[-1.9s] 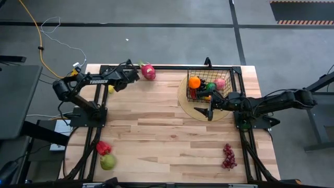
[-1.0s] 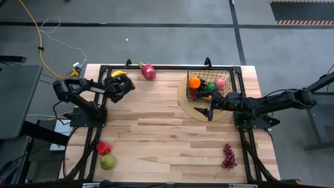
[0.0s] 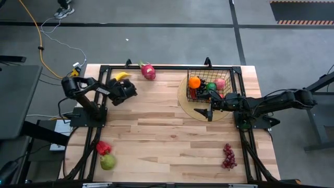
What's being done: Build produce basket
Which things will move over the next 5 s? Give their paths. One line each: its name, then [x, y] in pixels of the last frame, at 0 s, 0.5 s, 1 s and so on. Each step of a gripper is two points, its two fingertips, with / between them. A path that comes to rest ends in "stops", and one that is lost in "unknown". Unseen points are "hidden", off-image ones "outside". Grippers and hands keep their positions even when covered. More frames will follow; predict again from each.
yellow banana: [118, 79] [136, 88] [151, 108] [158, 115] [158, 115] [158, 115] [158, 114] [161, 108] [168, 100] [173, 98] [174, 98]
robot's left gripper: [115, 82]/[115, 82] [131, 90]/[131, 90] [152, 111]/[152, 111] [157, 116]/[157, 117] [155, 110]/[155, 117] [150, 108]/[150, 118] [149, 108]/[149, 115] [152, 105]/[152, 107] [162, 97]/[163, 100] [168, 99]/[169, 102] [170, 101]/[171, 103]
robot's right gripper: [194, 109]/[196, 97] [194, 109]/[196, 97] [194, 109]/[196, 97] [194, 109]/[196, 98] [193, 110]/[195, 99] [193, 110]/[195, 99] [193, 110]/[195, 99] [192, 109]/[195, 98] [190, 113]/[190, 101] [175, 112]/[177, 97] [171, 103]/[176, 88]

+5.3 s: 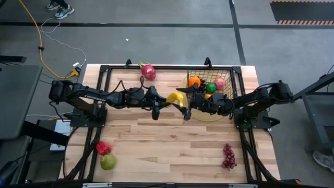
yellow banana: [174, 98] [174, 97] [189, 93] [205, 86] [205, 88] stops
robot's left gripper: [170, 101]/[171, 103] [170, 98]/[171, 102] [157, 84]/[160, 92] [143, 87]/[145, 95] [143, 88]/[144, 95] [143, 88]/[144, 95] [143, 88]/[144, 95] [143, 87]/[145, 95] [145, 89]/[145, 97] [143, 74]/[149, 84] [144, 66]/[153, 68]
robot's right gripper: [172, 103]/[175, 89] [174, 95]/[175, 92] [187, 90]/[189, 87] [206, 81]/[208, 78] [210, 81]/[212, 79] [207, 86]/[209, 84] [203, 89]/[207, 83] [198, 92]/[202, 85] [193, 103]/[194, 94] [193, 100]/[195, 91] [193, 98]/[196, 90]

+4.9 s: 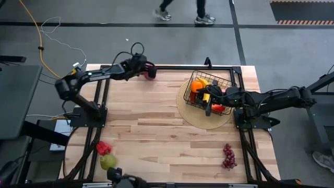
pink dragon fruit: [148, 72] [150, 71] [149, 72] [149, 72] [150, 71] [164, 74] [164, 101] [172, 102] stops
robot's left gripper: [144, 64]/[153, 67] [144, 65]/[153, 64] [142, 69]/[151, 68] [144, 69]/[149, 69] [147, 66]/[149, 66] [161, 70]/[163, 72] [161, 92]/[162, 94] [161, 91]/[162, 94] [151, 90]/[153, 95] [143, 102]/[144, 110] [143, 105]/[143, 113]
robot's right gripper: [193, 99]/[196, 90] [193, 98]/[196, 90] [193, 99]/[196, 91] [193, 99]/[196, 91] [193, 99]/[196, 91] [193, 99]/[196, 91] [181, 105]/[181, 97] [177, 103]/[178, 95] [175, 103]/[178, 96] [168, 102]/[171, 96] [167, 101]/[171, 94]

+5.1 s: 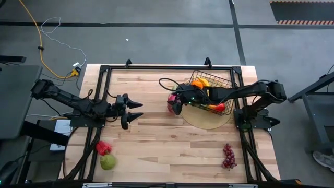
pink dragon fruit: [173, 102] [173, 102] [174, 102] [173, 101] [173, 101] [173, 101] [172, 102] [172, 102] [189, 94] [207, 89] [201, 90]
robot's right gripper: [168, 102]/[172, 95] [165, 102]/[173, 94] [168, 105]/[177, 97] [168, 107]/[176, 98] [168, 104]/[177, 95] [168, 106]/[177, 98] [169, 106]/[176, 99] [165, 108]/[170, 102] [188, 99]/[194, 93] [205, 94]/[212, 91] [195, 92]/[201, 89]

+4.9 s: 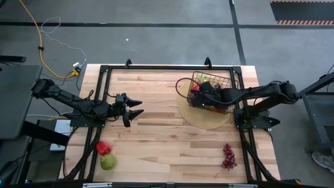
red grape bunch: [229, 157] [229, 157] [229, 157] [229, 157] [229, 157] [229, 157] hidden hidden hidden [228, 158] [206, 147]
robot's right gripper: [195, 93]/[201, 90] [197, 91]/[203, 88] [195, 92]/[205, 87] [193, 93]/[204, 86] [186, 122]/[191, 109] [213, 153]/[223, 146] [223, 158]/[236, 154] [222, 159]/[235, 155] [221, 159]/[233, 154] [222, 158]/[228, 155] [203, 146]/[204, 144]

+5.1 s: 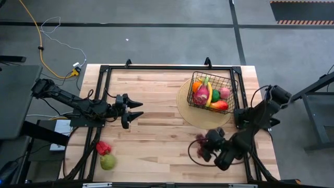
red grape bunch: [202, 146] [190, 125] [187, 118] [184, 113] [185, 103] [198, 94] [214, 92] [218, 94] hidden hidden [219, 95]
robot's right gripper: [200, 143]/[202, 140] [187, 119]/[189, 116] [174, 116]/[175, 113] [180, 109]/[180, 106] [181, 103]/[182, 101] [198, 86]/[201, 84] [209, 90]/[212, 89] [209, 94]/[211, 94] [217, 93]/[221, 93] [214, 93]/[222, 90] [197, 99]/[205, 94]

